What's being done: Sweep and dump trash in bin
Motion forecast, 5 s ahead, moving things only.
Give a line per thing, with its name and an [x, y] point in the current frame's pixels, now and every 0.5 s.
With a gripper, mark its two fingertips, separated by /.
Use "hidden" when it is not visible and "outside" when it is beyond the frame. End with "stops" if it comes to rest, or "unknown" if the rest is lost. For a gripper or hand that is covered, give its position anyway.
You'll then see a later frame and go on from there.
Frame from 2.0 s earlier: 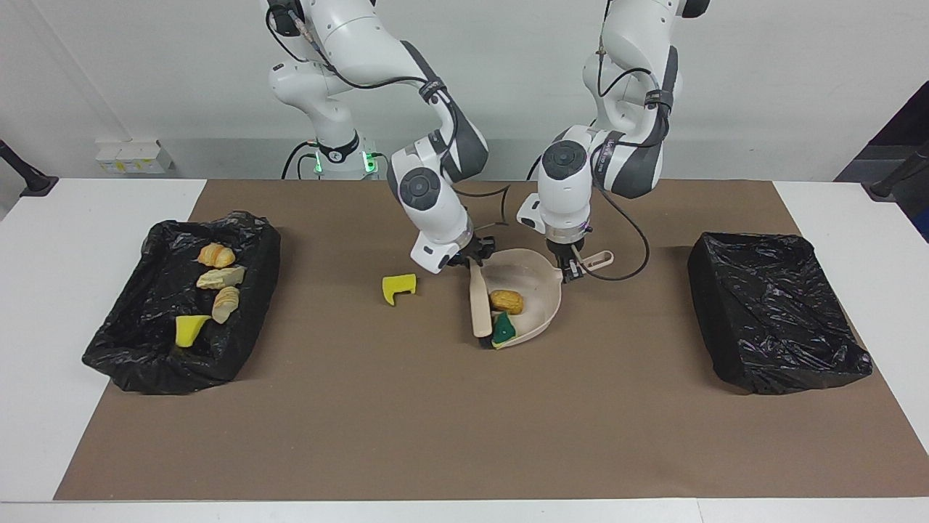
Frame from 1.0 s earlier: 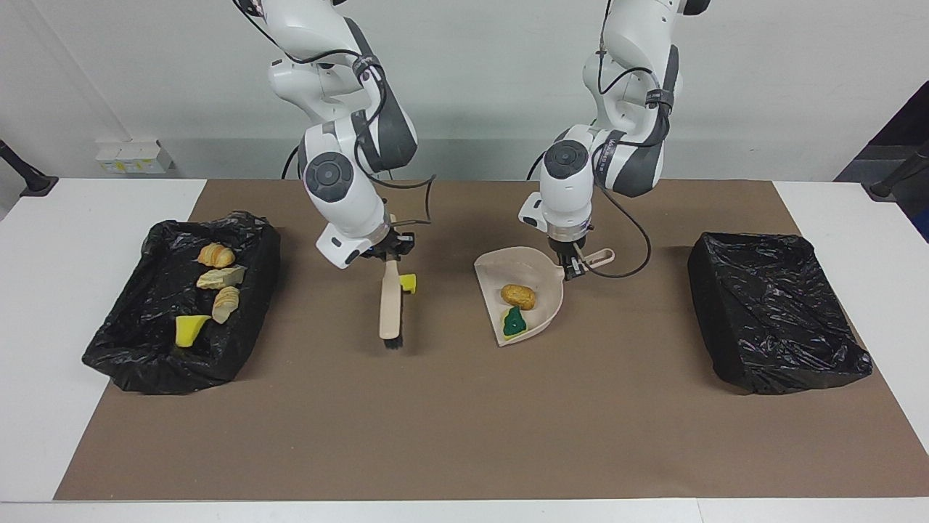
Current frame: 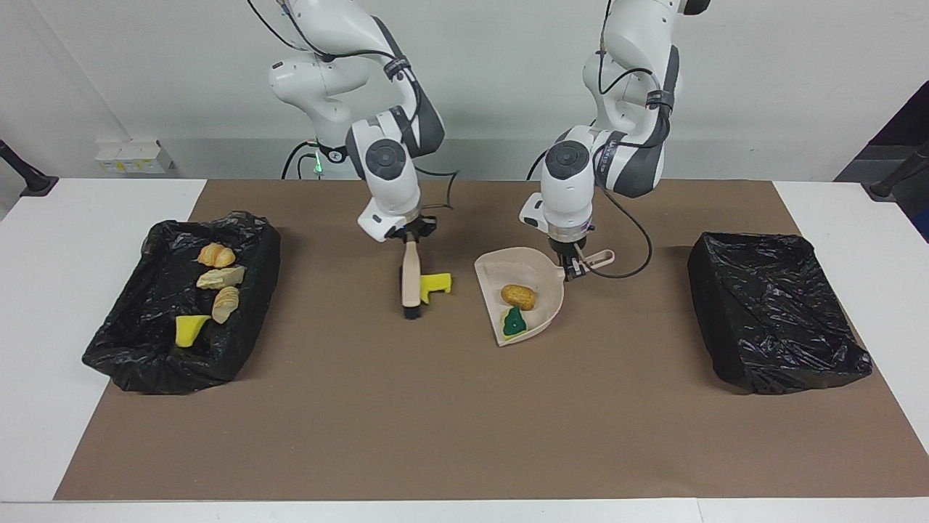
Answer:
beige hand brush: [411, 270] [479, 266] [463, 272] [442, 275] [429, 278] [427, 278] [427, 278] [427, 278] [442, 271] [504, 247] [515, 240]
beige dustpan: [524, 291] [524, 291] [525, 291] [560, 288] [639, 274] [719, 264] [765, 256] [827, 253] [859, 265] [870, 262] [873, 247]
notched yellow sponge piece: [434, 286] [514, 272] [527, 270] [559, 266] [635, 251] [711, 241] [754, 233] [811, 231] [841, 242] [829, 244] [782, 258]
brown bread roll: [518, 296] [519, 296] [521, 296] [556, 294] [636, 279] [718, 267] [766, 258] [828, 256] [852, 267] [765, 289] [750, 292]
green and yellow sponge piece: [512, 323] [512, 323] [515, 323] [552, 321] [636, 307] [726, 296] [781, 288] [849, 286] [874, 300] [867, 300] [841, 294]
robot's left gripper: [564, 269]/[569, 280] [564, 269]/[569, 280] [564, 269]/[569, 280] [594, 267]/[601, 278] [687, 242]/[696, 253] [787, 225]/[801, 234] [851, 209]/[868, 217] [914, 218]/outside outside [919, 206]/outside [928, 177]/outside
robot's right gripper: [410, 241]/[419, 241] [478, 240]/[488, 238] [462, 241]/[472, 239] [437, 241]/[447, 240] [415, 245]/[425, 242] [416, 244]/[427, 241] [416, 244]/[427, 241] [429, 240]/[440, 237] [487, 225]/[497, 224] [506, 221]/[516, 221] [493, 220]/[526, 220]

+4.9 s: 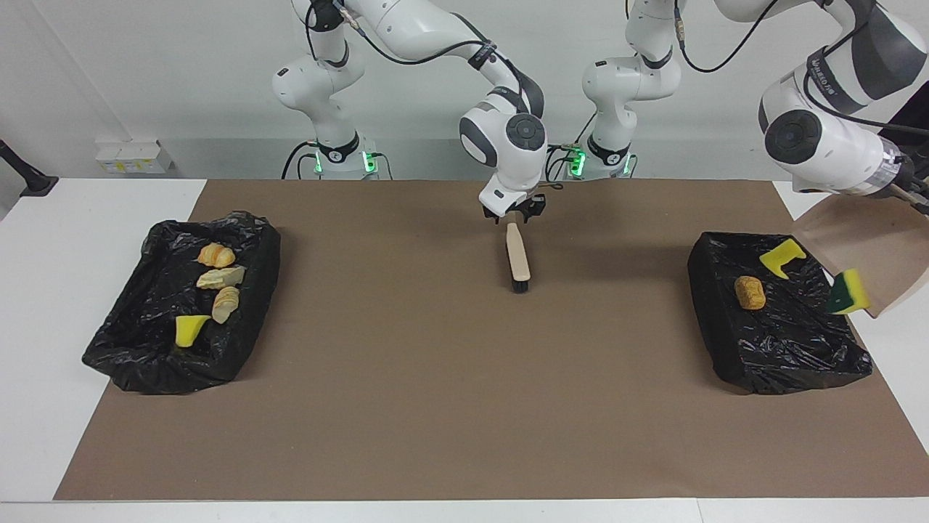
beige dustpan: [872, 248] [880, 236] [878, 235] [881, 238] [840, 256] [727, 300] [596, 355] [549, 380] [531, 385] [521, 389] [521, 390]
green and yellow sponge piece: [849, 292] [788, 308] stops
robot's left gripper: [923, 182]/outside outside outside outside [815, 227]/[831, 238] [682, 265]/[699, 272] [575, 311]/[591, 314] [542, 322]/[558, 325] [507, 334]/[522, 336] [514, 341]/[533, 342] [531, 341]/[576, 343]
robot's right gripper: [496, 221]/[525, 220] [476, 225]/[515, 222] [428, 232]/[470, 225] [329, 253]/[377, 246] [238, 236]/[289, 235] [207, 212]/[257, 214] [214, 201]/[264, 204] stops

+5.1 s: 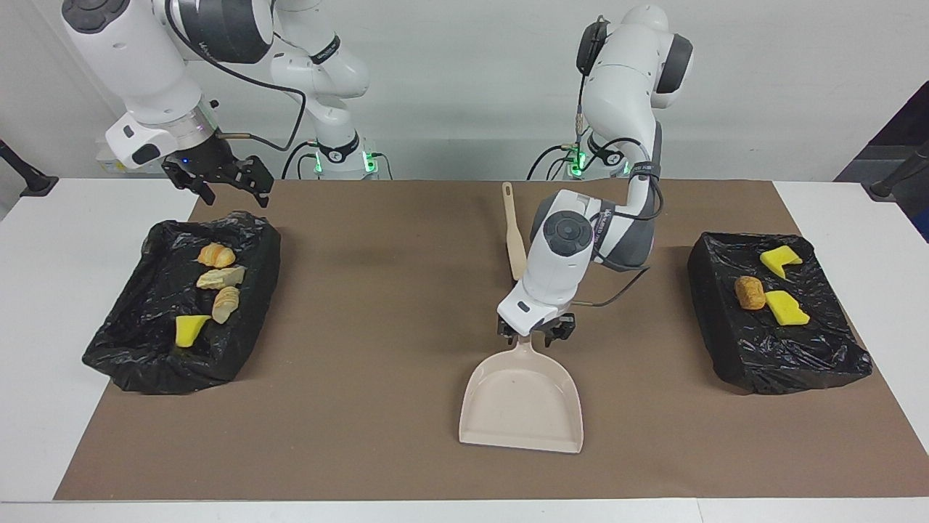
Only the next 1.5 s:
robot's left gripper: [542, 337]/[588, 339] [634, 266]/[685, 273] [702, 200]/[755, 208] [731, 166]/[786, 171]

